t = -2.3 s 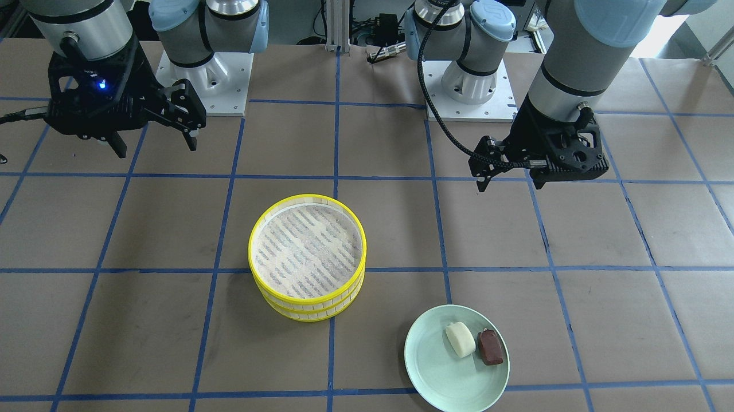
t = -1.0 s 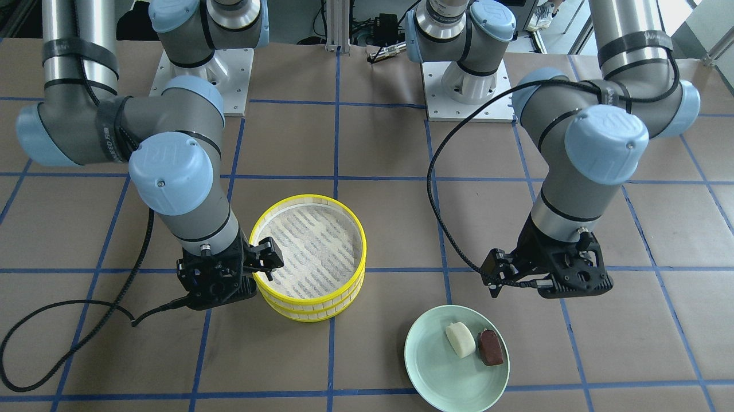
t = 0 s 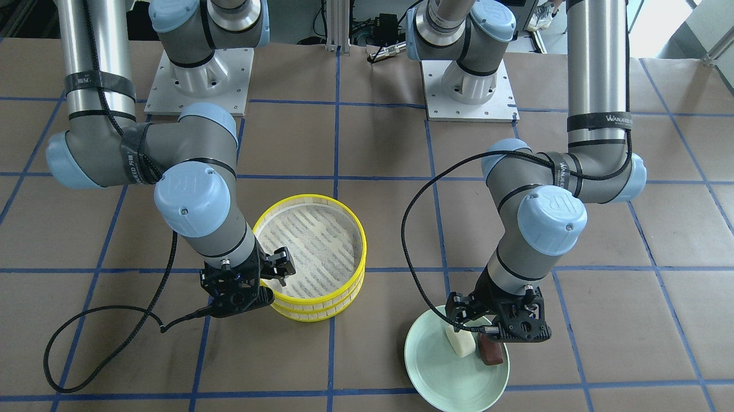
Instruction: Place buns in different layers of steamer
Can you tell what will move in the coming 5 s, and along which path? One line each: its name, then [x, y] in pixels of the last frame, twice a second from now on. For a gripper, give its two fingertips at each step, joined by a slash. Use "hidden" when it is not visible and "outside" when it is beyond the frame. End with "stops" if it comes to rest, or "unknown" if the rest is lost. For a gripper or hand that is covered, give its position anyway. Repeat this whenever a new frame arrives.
upper yellow steamer layer: [307, 253] [307, 253] [307, 254] [291, 246] [266, 235] [241, 223] [205, 217] [167, 212] [129, 207] stops
lower yellow steamer layer: [309, 267] [309, 267] [309, 268] [311, 271] [316, 277] [320, 282] stops
white bun: [460, 339] [460, 339] [460, 339] [460, 339] [461, 339] [462, 340] [436, 326] [405, 309] [374, 292] [349, 285] [323, 277]
robot's left gripper: [493, 328]/[457, 328] [487, 327]/[453, 331] [479, 329]/[447, 336] [476, 329]/[445, 337] [475, 327]/[443, 337] [473, 328]/[444, 337] [462, 334]/[456, 336] [449, 313]/[444, 315] [371, 282]/[367, 283] [329, 265]/[325, 265] [328, 265]/[318, 267]
robot's right gripper: [280, 280]/[238, 292] [274, 282]/[246, 290] [265, 282]/[252, 286] [260, 277]/[255, 278] [254, 257]/[249, 259] [190, 234]/[184, 235] [85, 214]/[79, 214] [59, 211]/[53, 212] stops

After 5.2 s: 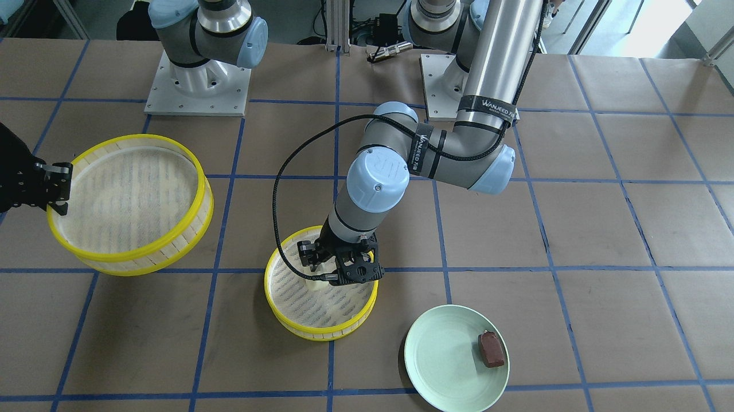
upper yellow steamer layer: [131, 205] [133, 206] [182, 224] [250, 250] [295, 266] [304, 269] [312, 271] [319, 272] stops
robot's left gripper: [334, 264]/[313, 267] [353, 256]/[308, 261] [433, 276]/[386, 279] [496, 301]/[448, 300] [511, 324]/[472, 324] [507, 340]/[468, 340] [505, 352]/[470, 352] [495, 353]/[481, 353] [495, 342]/[490, 342] [500, 322]/[495, 322] [501, 319]/[497, 319]
robot's right gripper: [63, 209]/[58, 209] [65, 208]/[59, 209] [96, 218]/[90, 219] [182, 245]/[176, 245] [248, 260]/[243, 260] [263, 263]/[258, 262] stops

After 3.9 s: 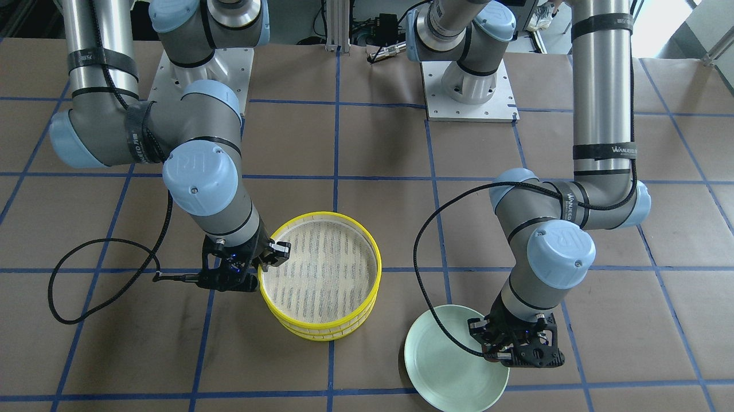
brown bun: hidden hidden hidden [500, 322] [483, 314] [410, 284] [363, 267] [343, 261] [328, 256] stops
robot's left gripper: [494, 348]/[488, 348] [500, 325]/[494, 325] [501, 319]/[497, 319] [501, 319]/[496, 319] [489, 315]/[484, 315] [419, 289]/[414, 289] [342, 254]/[337, 254] [331, 251]/[324, 252] [347, 246]/[303, 247] [370, 248]/[321, 250] [462, 249]/[412, 251]
robot's right gripper: [265, 265]/[260, 265] [265, 264]/[261, 264] [266, 264]/[261, 264] [272, 265]/[252, 263] [271, 261]/[223, 258] [201, 205]/[145, 205] [172, 164]/[109, 164] stops

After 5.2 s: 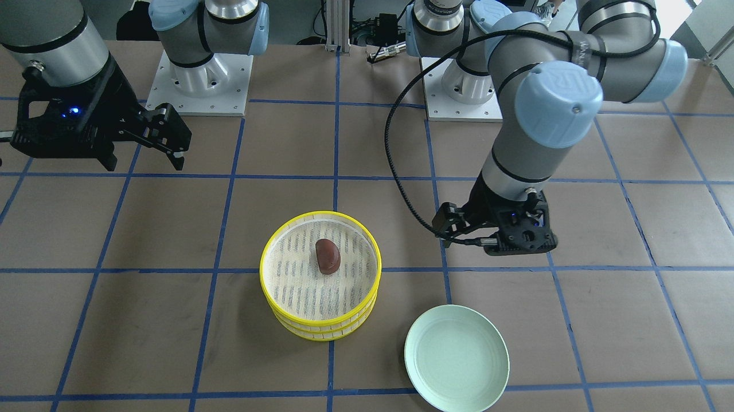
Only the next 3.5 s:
robot's left gripper: [494, 241]/[444, 244] [539, 186]/[487, 191] [543, 146]/[490, 151] stops

